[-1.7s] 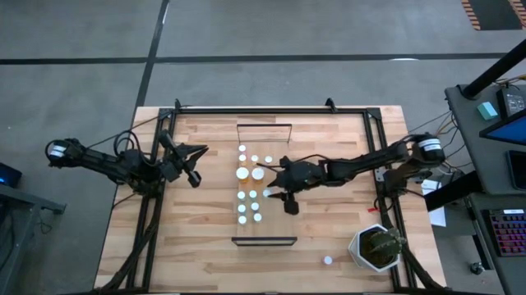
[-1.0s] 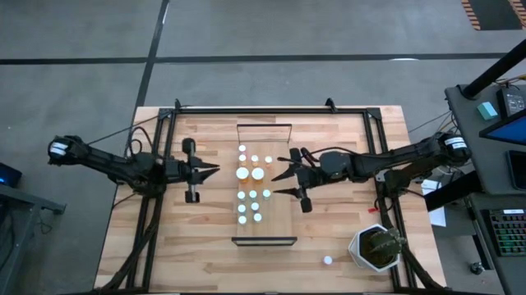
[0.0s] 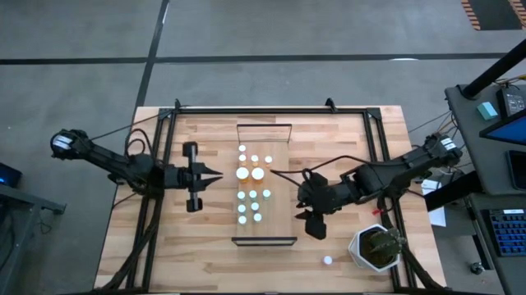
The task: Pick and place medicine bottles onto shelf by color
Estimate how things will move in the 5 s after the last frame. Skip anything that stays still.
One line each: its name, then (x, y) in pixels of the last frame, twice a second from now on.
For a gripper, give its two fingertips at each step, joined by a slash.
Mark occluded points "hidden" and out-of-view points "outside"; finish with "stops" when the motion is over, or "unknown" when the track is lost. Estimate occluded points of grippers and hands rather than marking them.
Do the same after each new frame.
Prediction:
robot's right gripper: (295, 217)/(296, 208) (302, 230)/(304, 222) (302, 233)/(307, 224) (299, 228)/(307, 222) (307, 241)/(316, 236) (324, 263)/(326, 251) (328, 267)/(328, 254) (326, 268)/(326, 255) (327, 267)/(326, 255) (326, 265)/(326, 259) (326, 251)/(327, 245)

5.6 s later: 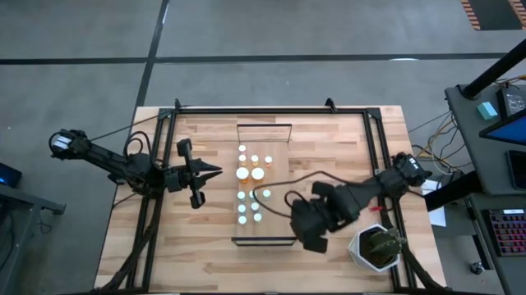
robot's left gripper: (222, 170)/(222, 171) (222, 171)/(223, 172) (223, 171)/(223, 172) (223, 171)/(223, 173) (223, 172)/(224, 173) (224, 172)/(224, 173) (224, 172)/(224, 173) (224, 172)/(224, 173) (224, 172)/(224, 173) (224, 172)/(224, 173) (229, 181)/(229, 182)
robot's right gripper: (310, 224)/(311, 218) (295, 201)/(297, 195) (284, 207)/(285, 201) (279, 210)/(281, 204) (275, 212)/(276, 206) (274, 212)/(275, 206) (277, 218)/(278, 212) (277, 219)/(279, 213) (274, 221)/(275, 211) (275, 211)/(276, 201) (272, 220)/(271, 210)

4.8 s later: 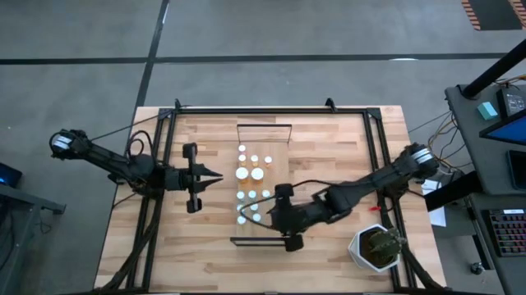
robot's left gripper: (223, 177)/(223, 178) (249, 193)/(249, 194) (268, 202)/(266, 211) (274, 203)/(270, 216) (281, 207)/(276, 219) (281, 209)/(276, 221) (283, 208)/(278, 221) (282, 209)/(276, 221) (277, 208)/(270, 219) (282, 210)/(275, 221) (284, 206)/(277, 218)
robot's right gripper: (268, 223)/(267, 213) (280, 213)/(279, 203) (287, 211)/(285, 201) (288, 210)/(287, 201) (290, 210)/(288, 201) (290, 210)/(288, 201) (283, 205)/(281, 196) (285, 203)/(282, 195) (291, 205)/(288, 197) stops

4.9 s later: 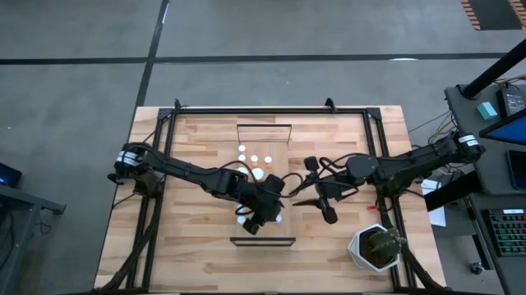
robot's left gripper: (283, 208)/(276, 219) (271, 204)/(264, 217) (255, 204)/(249, 218) (244, 198)/(238, 213) (232, 190)/(227, 205) (223, 189)/(218, 205) (219, 191)/(214, 206) (206, 185)/(201, 200) (200, 182)/(195, 197) stops
robot's right gripper: (292, 204)/(289, 195) (289, 193)/(287, 184) (284, 192)/(283, 183) (285, 204)/(283, 191) (277, 217)/(278, 205) (270, 219)/(278, 211) (273, 225)/(283, 220) (272, 220)/(282, 215) (273, 219)/(283, 214) (275, 219)/(285, 215) (275, 221)/(280, 218)

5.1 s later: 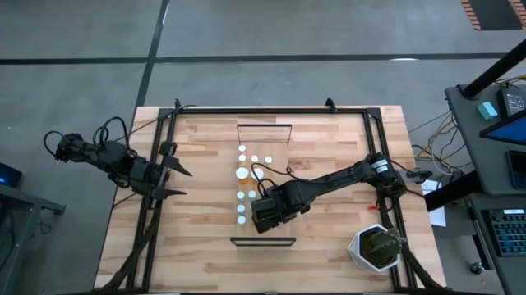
robot's right gripper: (274, 221)/(279, 219) (261, 222)/(265, 220) (254, 227)/(259, 224) (261, 229)/(266, 226) (264, 230)/(269, 226) (261, 230)/(268, 225) (274, 221)/(278, 216) (274, 222)/(274, 222) (275, 223)/(275, 223) (270, 229)/(270, 229) (269, 227)/(269, 227)

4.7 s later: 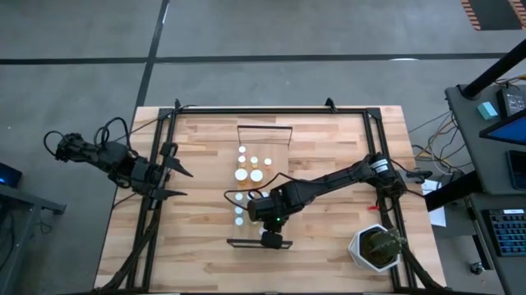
robot's left gripper: (200, 182)/(195, 197) (201, 183)/(196, 198) (229, 199)/(223, 213) (251, 211)/(244, 225) (256, 213)/(249, 226) (260, 213)/(253, 225) (258, 216)/(248, 224) (260, 218)/(250, 225) (262, 207)/(252, 215) (263, 190)/(254, 198) (260, 202)/(251, 210)
robot's right gripper: (268, 229)/(268, 229) (269, 215)/(269, 215) (260, 201)/(260, 201) (277, 196)/(277, 196) (280, 197)/(280, 197) (280, 198)/(280, 198) (280, 198)/(280, 198) (280, 194)/(280, 194) (278, 172)/(278, 172) (277, 157)/(277, 157) (278, 177)/(278, 177)

